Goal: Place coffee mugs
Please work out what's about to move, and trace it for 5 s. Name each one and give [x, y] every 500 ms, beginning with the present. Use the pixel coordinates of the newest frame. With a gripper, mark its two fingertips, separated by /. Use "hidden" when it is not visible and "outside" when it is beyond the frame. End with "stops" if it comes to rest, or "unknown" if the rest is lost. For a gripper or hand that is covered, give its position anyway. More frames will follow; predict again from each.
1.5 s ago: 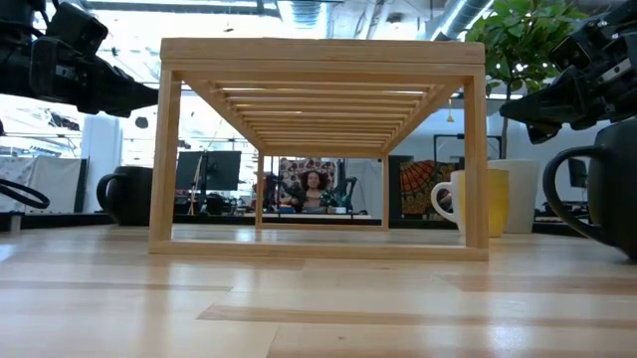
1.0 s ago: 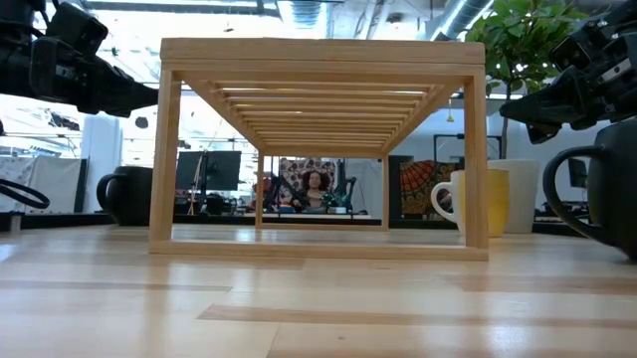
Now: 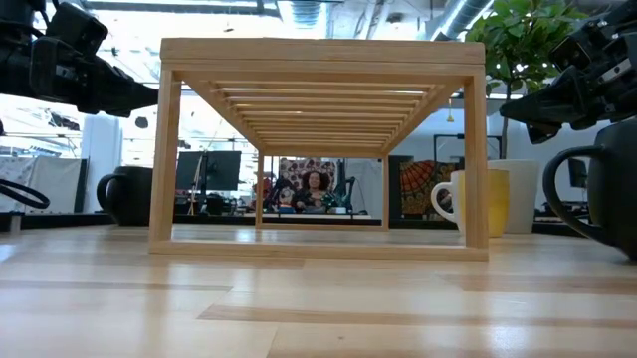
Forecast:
right gripper: [500, 109]/[501, 112] [500, 109]/[501, 112] [500, 109]/[501, 112] [500, 109]/[501, 112] [499, 109]/[500, 112] [489, 36]/[492, 40] [496, 81]/[504, 91] [517, 122]/[532, 135] [547, 147]/[573, 154] [520, 157]/[546, 165] [492, 176]/[514, 184]

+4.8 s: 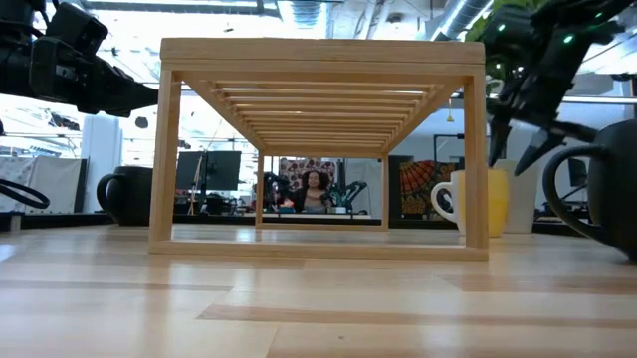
yellow mug with white handle: [476, 202] [479, 202] [490, 93] hidden hidden hidden hidden hidden hidden hidden hidden
right gripper: [491, 167]/[516, 175] [494, 189]/[511, 197] [508, 80]/[522, 87] [444, 82]/[455, 87] [384, 84]/[392, 87] [380, 88]/[388, 91] [375, 87]/[389, 91] [373, 67]/[390, 73] [382, 28]/[394, 40] [389, 10]/[395, 21] [388, 8]/[393, 14]

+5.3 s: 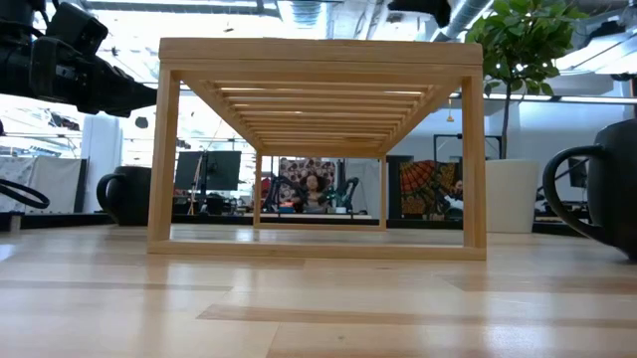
round black mug: [131, 196] [131, 196] [131, 196] [131, 196] [131, 196] [131, 196] [124, 184] [159, 112] hidden hidden hidden
left gripper: [162, 96]/[160, 98] [162, 52]/[160, 55] [163, 15]/[162, 18] [164, 59]/[169, 60] [150, 133]/[166, 131] [143, 174]/[161, 171] [137, 177]/[149, 176] [169, 103]/[178, 104] [231, 62]/[238, 63] [266, 73]/[274, 74] [277, 81]/[285, 82]

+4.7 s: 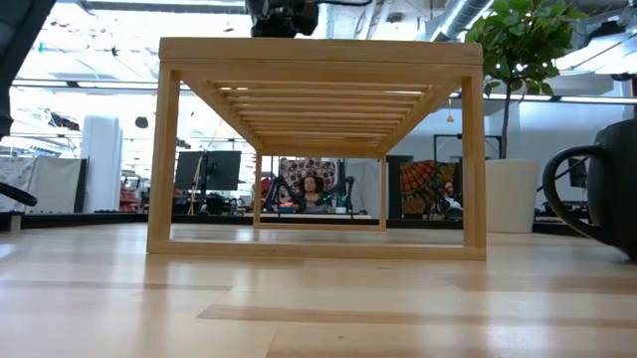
left gripper: [273, 78]/[281, 79] [280, 83]/[288, 84] [287, 87]/[295, 88] [283, 87]/[300, 88] [276, 66]/[297, 68] outside outside outside outside outside outside

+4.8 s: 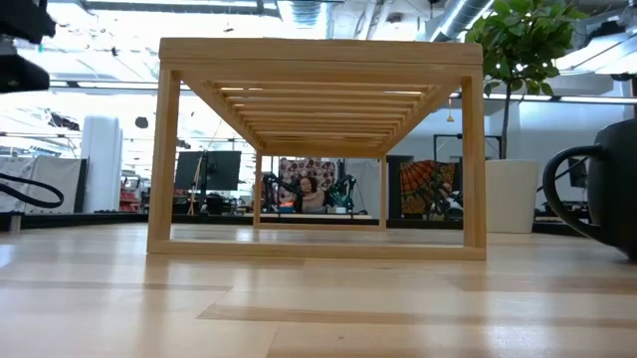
blue and white mug: hidden hidden [180, 12] [207, 23] [258, 45] [282, 52] [280, 54] [280, 54] [282, 60] stops
left gripper: outside outside outside outside [263, 46]/[268, 49] [271, 47]/[276, 50] [271, 49]/[276, 52] [271, 49]/[278, 52] [272, 52]/[283, 57] outside outside

